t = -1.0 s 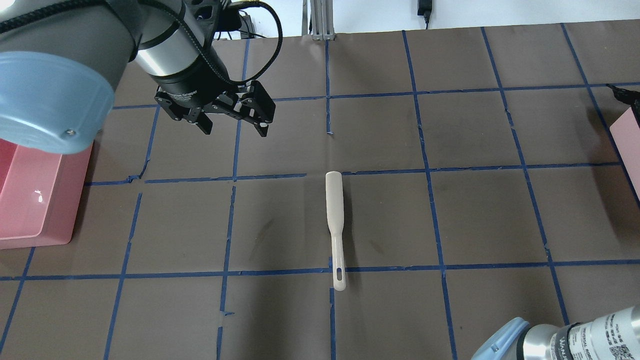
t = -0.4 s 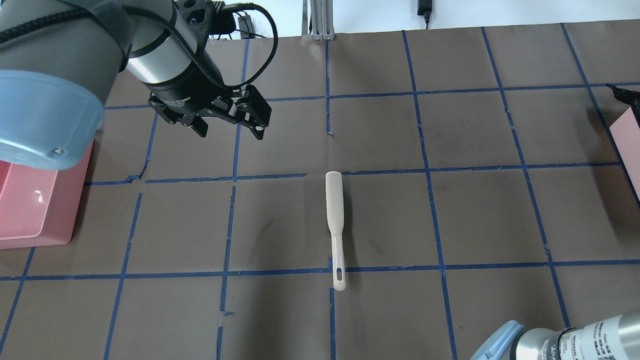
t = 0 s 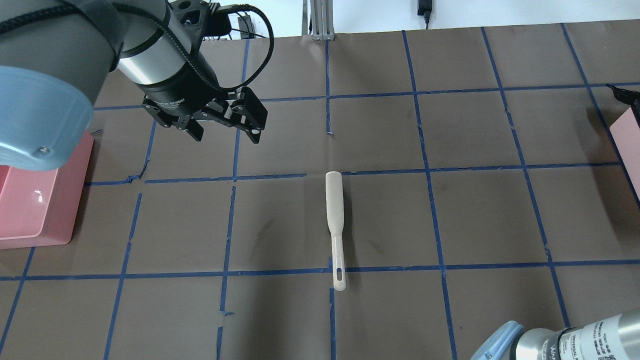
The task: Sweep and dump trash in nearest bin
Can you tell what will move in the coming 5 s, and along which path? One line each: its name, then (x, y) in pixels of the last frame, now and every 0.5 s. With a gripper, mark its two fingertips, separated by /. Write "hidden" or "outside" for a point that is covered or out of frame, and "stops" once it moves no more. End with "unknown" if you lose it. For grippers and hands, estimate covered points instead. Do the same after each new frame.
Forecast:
white dustpan: hidden hidden hidden hidden (625, 110) (579, 64) (512, 44) (443, 47) (407, 52) (380, 58) (353, 64)
robot's left gripper: (206, 136)/(257, 138) (200, 128)/(251, 128) (185, 128)/(237, 130) (180, 128)/(232, 130) (179, 133)/(231, 136) stops
robot's right gripper: outside outside outside outside outside outside (591, 69)/(598, 56) (508, 77)/(515, 65) (463, 83)/(471, 73) (434, 89)/(444, 81) (391, 106)/(402, 100)

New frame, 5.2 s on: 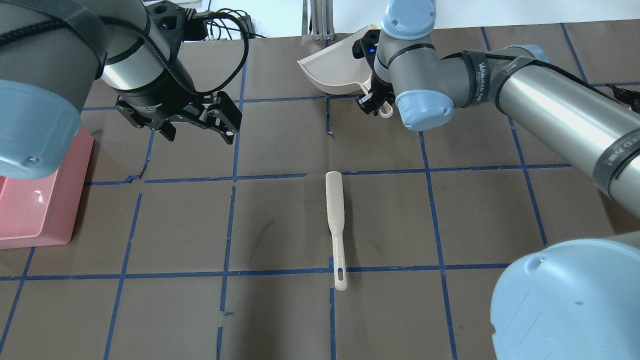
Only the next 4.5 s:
white dustpan: (344, 66) (330, 84) (316, 103) (314, 111) stops
robot's right gripper: (375, 113)/(386, 108) (347, 133)/(358, 129) (331, 150)/(343, 147) (331, 156)/(343, 152) (327, 157)/(342, 154) (339, 136)/(373, 130) (407, 105)/(444, 102) (458, 108)/(502, 106) (459, 128)/(512, 125) (442, 129)/(494, 123)

